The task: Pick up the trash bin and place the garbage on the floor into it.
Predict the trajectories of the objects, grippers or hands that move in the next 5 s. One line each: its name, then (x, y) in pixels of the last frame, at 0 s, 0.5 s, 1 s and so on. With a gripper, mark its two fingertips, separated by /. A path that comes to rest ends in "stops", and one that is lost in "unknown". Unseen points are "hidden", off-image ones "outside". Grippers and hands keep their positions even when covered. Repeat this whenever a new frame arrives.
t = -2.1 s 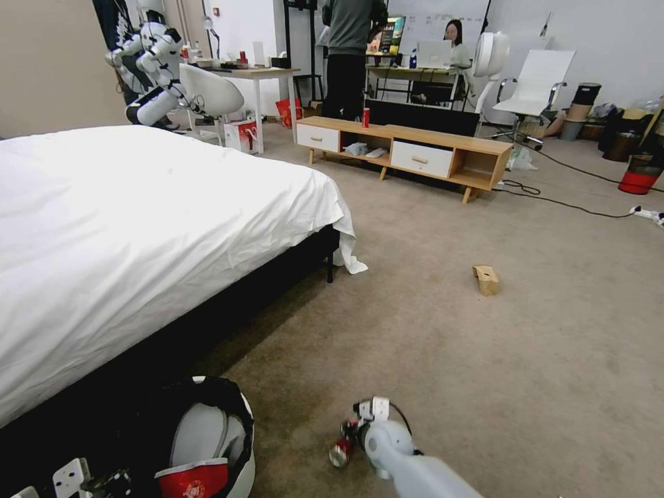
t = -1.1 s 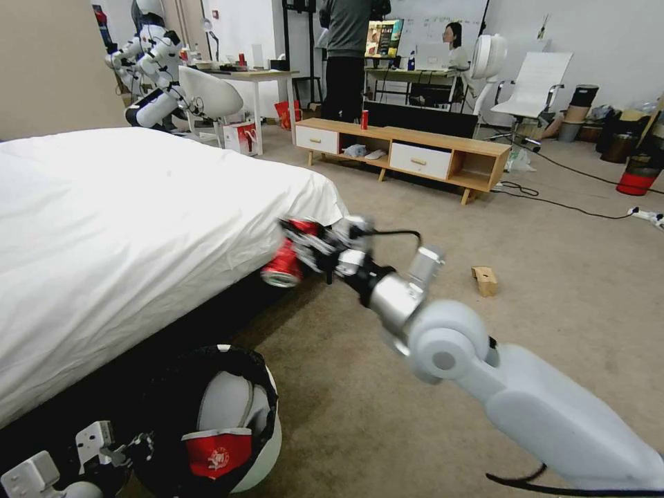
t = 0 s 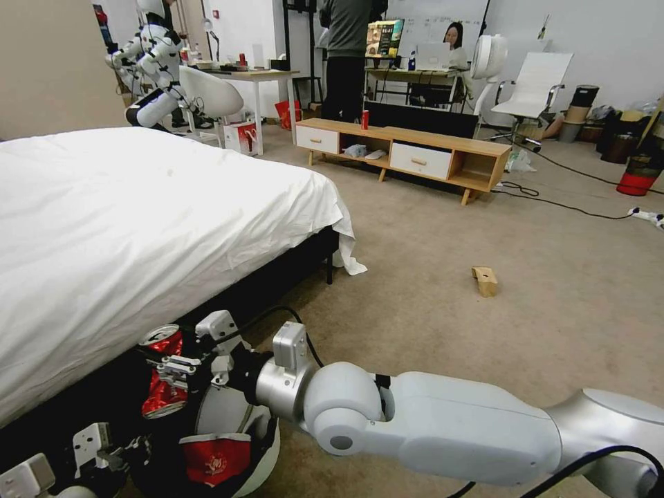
crushed red soda can: (165, 371) (174, 380) (182, 391) (189, 406) (202, 414) (211, 441) (214, 444) (212, 444) (206, 447) stops
robot's left gripper: (152, 433)/(154, 433) (153, 434)/(154, 434) (153, 433)/(155, 433) (153, 431)/(154, 430) (153, 432)/(154, 431) (152, 433)/(153, 432) (150, 434)/(151, 433) (148, 434)/(149, 433) (142, 437)/(143, 437) (139, 441)/(141, 441) (145, 441)/(147, 441)
robot's right gripper: (170, 334)/(144, 354) (189, 342)/(165, 361) (182, 354)/(158, 373) (186, 370)/(164, 392) (204, 376)/(181, 400) (217, 363)/(176, 406) (219, 318)/(174, 356) (295, 220)/(250, 235) (506, 158)/(461, 157) (616, 180)/(549, 182) outside/(591, 238)

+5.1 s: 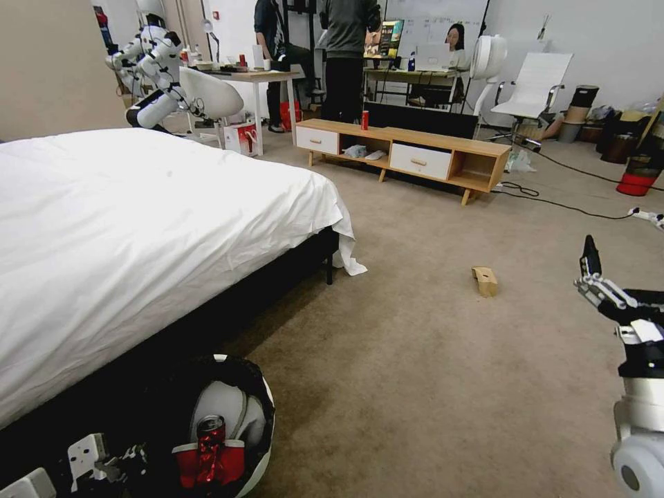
white trash bin with black liner: (201, 435) (203, 438) (204, 439) (202, 437) (199, 437) (195, 437) (193, 437) (194, 435) (192, 435) stops
pale blue crumpled tissue: hidden hidden (535, 494) (483, 462) (483, 461) (482, 461) (482, 461) (465, 450) (434, 439) (404, 427) (384, 419)
white crumpled tissue: hidden hidden hidden (558, 488) (557, 487) (556, 487) (556, 487) (535, 473) (501, 453) (466, 433) (443, 419)
robot's right gripper: outside/(591, 245) (659, 270)/(577, 265) (635, 283)/(557, 279) (627, 283)/(551, 279) (609, 279)/(537, 276) (599, 275)/(529, 274) (597, 274)/(527, 274) (597, 276)/(527, 275) (588, 277)/(520, 276) (582, 276)/(515, 276) (576, 277)/(510, 278)

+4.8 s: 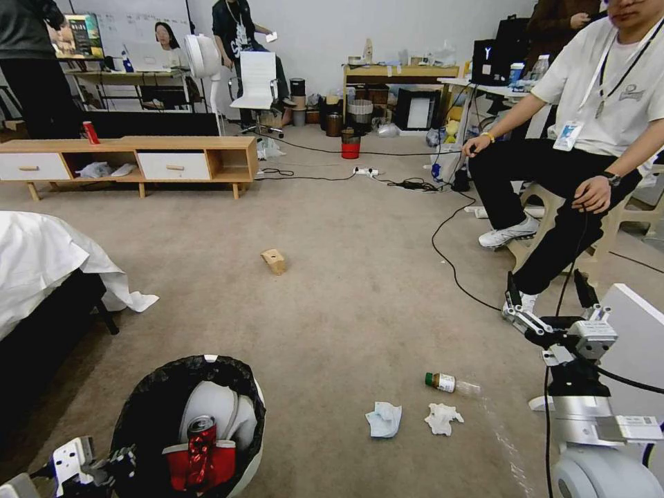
robot's right gripper: (577, 277)/(511, 278) (576, 279)/(510, 281) (576, 280)/(510, 282) (575, 280)/(510, 282) (563, 294)/(504, 296) (495, 390)/(451, 386) (464, 412)/(424, 408) (451, 419)/(413, 415) (422, 429)/(386, 425) (408, 431)/(373, 427) (408, 434)/(374, 430)

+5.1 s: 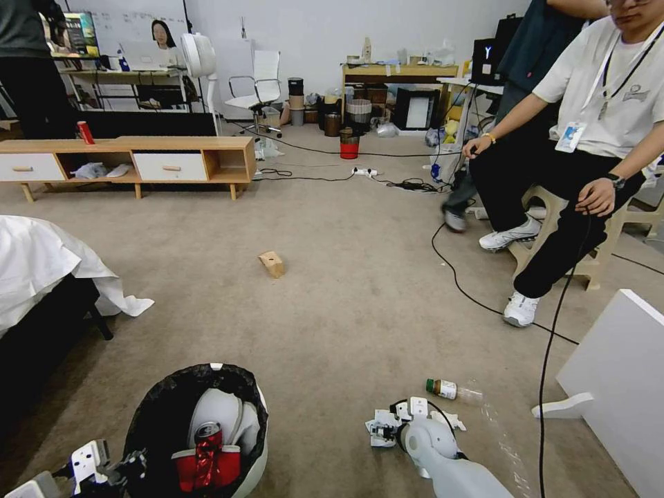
white trash bin with black liner: (196, 442) (196, 444) (196, 446) (198, 444) (201, 441) (210, 434) (217, 428) (221, 424) (222, 420) stops
crushed red soda can: (207, 455) (207, 457) (207, 458) (209, 456) (211, 454) (221, 449) (227, 444) (231, 440) (233, 437) stops
pale blue crumpled tissue: (384, 428) (384, 428) (384, 428) (381, 432) (377, 432) (379, 378) (326, 345) (236, 336) (210, 389) (213, 407) (214, 421)
robot's left gripper: (146, 448)/(147, 447) (145, 449)/(147, 449) (145, 451)/(146, 450) (147, 448)/(148, 448) (150, 447)/(151, 447) (158, 441)/(159, 440) (172, 433)/(173, 433) (171, 427)/(172, 426) (173, 419)/(174, 419) (175, 418)/(176, 417) (179, 418)/(180, 417)
robot's right gripper: (407, 434)/(373, 430) (401, 429)/(368, 426) (401, 428)/(374, 425) (392, 435)/(383, 434) (380, 434)/(380, 434) (395, 388)/(395, 388) (344, 290)/(343, 290) (243, 307)/(243, 307) (218, 388)/(218, 388) (216, 407)/(216, 407) (231, 404)/(228, 406)

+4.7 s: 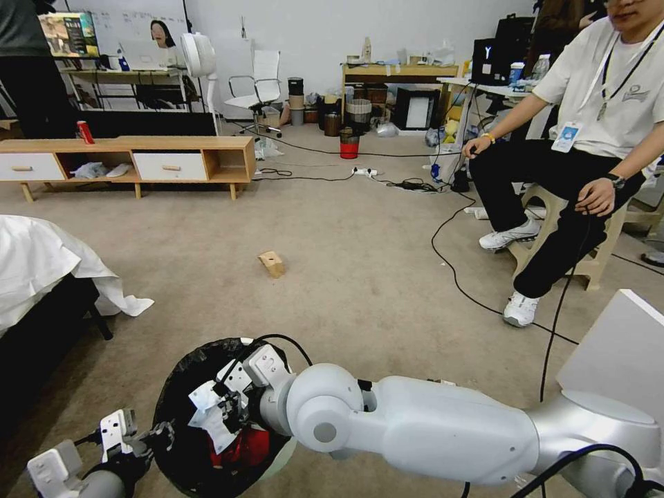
white trash bin with black liner: (224, 418) (225, 420) (225, 421) (220, 423) (216, 425) (211, 429) (210, 433) stops
crushed red soda can: (233, 435) (234, 436) (234, 437) (231, 438) (227, 438) (222, 444) (221, 448) stops
pale blue crumpled tissue: (215, 415) (213, 424) (211, 434) (206, 435) (202, 436) (198, 442) (197, 446) stops
white crumpled tissue: hidden hidden hidden hidden (444, 427) (444, 427) (442, 426) (425, 420) (398, 411) (398, 411) (404, 434)
robot's left gripper: (176, 418)/(177, 417) (178, 418)/(180, 418) (176, 421)/(177, 420) (174, 424)/(175, 423) (166, 426)/(167, 425) (158, 435)/(159, 435) (159, 439)/(160, 439) stops
robot's right gripper: (223, 406)/(223, 406) (236, 398)/(225, 410) (254, 378)/(221, 409) (270, 349)/(226, 386) (354, 259)/(311, 269) (474, 191)/(430, 191) (549, 234)/(490, 241) (542, 248)/(485, 253) (539, 252)/(482, 257) (533, 260)/(478, 265) (534, 261)/(479, 268)

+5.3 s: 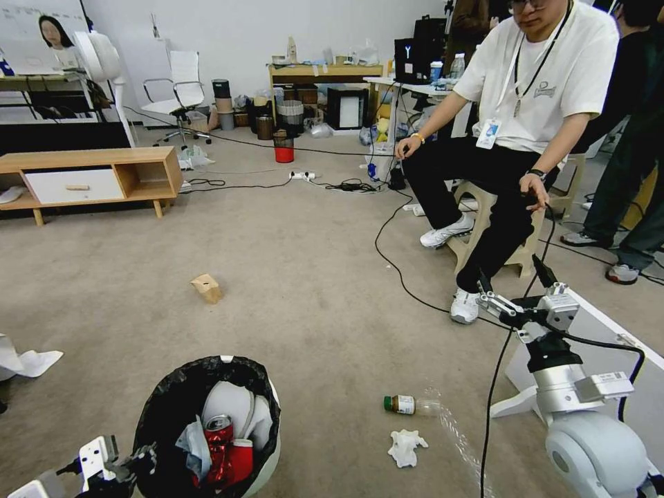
white crumpled tissue: (407, 447) (407, 447) (407, 447) (407, 447) (407, 447) (407, 447) (407, 447) (407, 447) (407, 447) (413, 450) (423, 451)
robot's right gripper: (536, 261)/(479, 268) (531, 303)/(480, 310) (504, 393)/(462, 401) (489, 421)/(452, 432) (449, 422)/(415, 432) (437, 437)/(404, 447) (427, 437)/(395, 447) (418, 439)/(389, 448) (416, 447)/(393, 455) (420, 452)/(409, 456) (419, 453)/(418, 453)

